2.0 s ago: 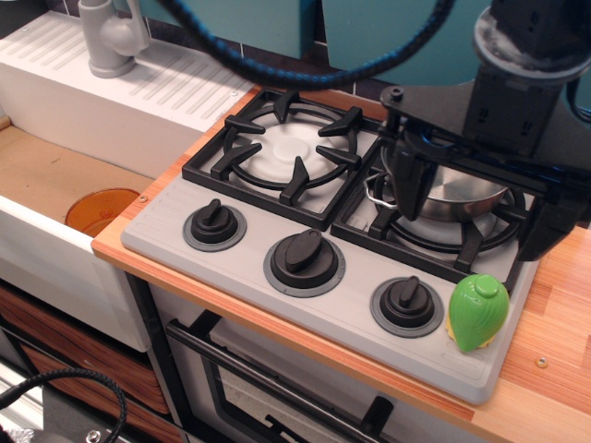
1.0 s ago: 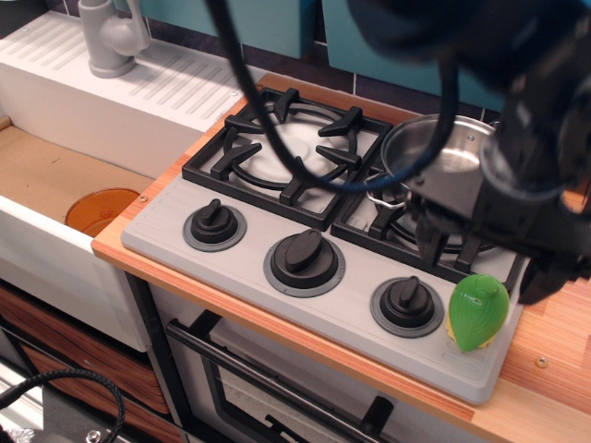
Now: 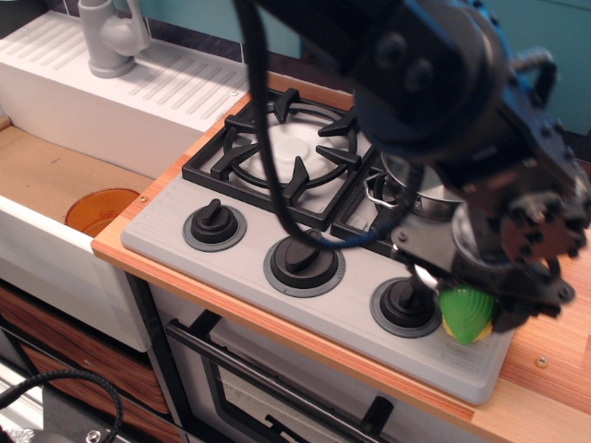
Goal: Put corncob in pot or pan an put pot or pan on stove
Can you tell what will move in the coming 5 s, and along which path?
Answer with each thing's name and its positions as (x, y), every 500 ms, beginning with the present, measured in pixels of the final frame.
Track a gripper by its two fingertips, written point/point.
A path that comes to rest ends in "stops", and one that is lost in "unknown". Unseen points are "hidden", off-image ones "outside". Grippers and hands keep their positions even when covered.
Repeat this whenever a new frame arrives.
green and yellow toy corncob: (468, 305) (479, 301) (498, 271) (487, 190) (452, 129) (450, 151) (447, 174) stops
black two-finger gripper: (420, 300)/(499, 331) (438, 302)/(509, 329) (456, 271)/(529, 300) (445, 188)/(518, 213) (414, 135)/(479, 160) (420, 157)/(494, 189) (426, 180)/(508, 219) (416, 154)/(498, 193) stops

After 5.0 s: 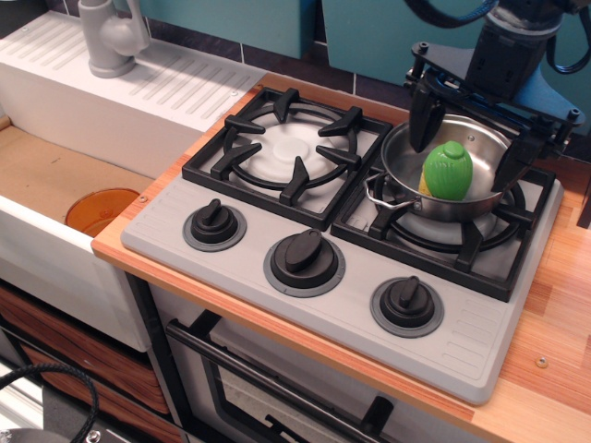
green and yellow toy corncob: (447, 174) (447, 174) (447, 174) (452, 173) (477, 169) (490, 171) (494, 175) (496, 175) (506, 186) (516, 199) (500, 203)
silver pot with two handles: (449, 168) (449, 168) (449, 168) (449, 168) (449, 169) (455, 170) (463, 171) (463, 171) (474, 181) (486, 190) (474, 186)
black two-finger gripper: (417, 151)/(498, 191) (409, 116)/(486, 156) (358, 70)/(424, 107) (347, 115)/(412, 152) (365, 145)/(434, 182) (373, 151)/(442, 188) (375, 142)/(441, 178) (373, 149)/(436, 185) (388, 166)/(424, 185) (405, 173)/(427, 183) (401, 159)/(420, 168)

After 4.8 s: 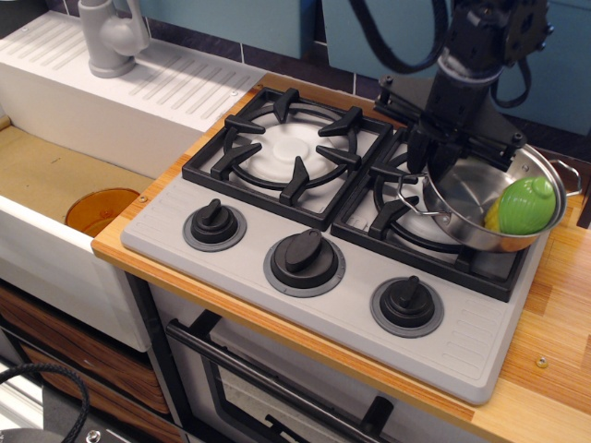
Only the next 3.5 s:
green and yellow toy corncob: (522, 207) (469, 194) (421, 170) (373, 146) (336, 131) (316, 127) (303, 125) (301, 123)
silver pot with two handles: (493, 194) (445, 173) (401, 151) (356, 129) (321, 116) (300, 117) (287, 118) (286, 119)
black two-finger gripper: (414, 172)/(434, 181) (380, 143)/(397, 152) (340, 126)/(356, 134) (301, 108)/(314, 115) (269, 100)/(283, 108) (247, 106)/(268, 117) (233, 98)/(265, 114) (229, 64)/(274, 89)

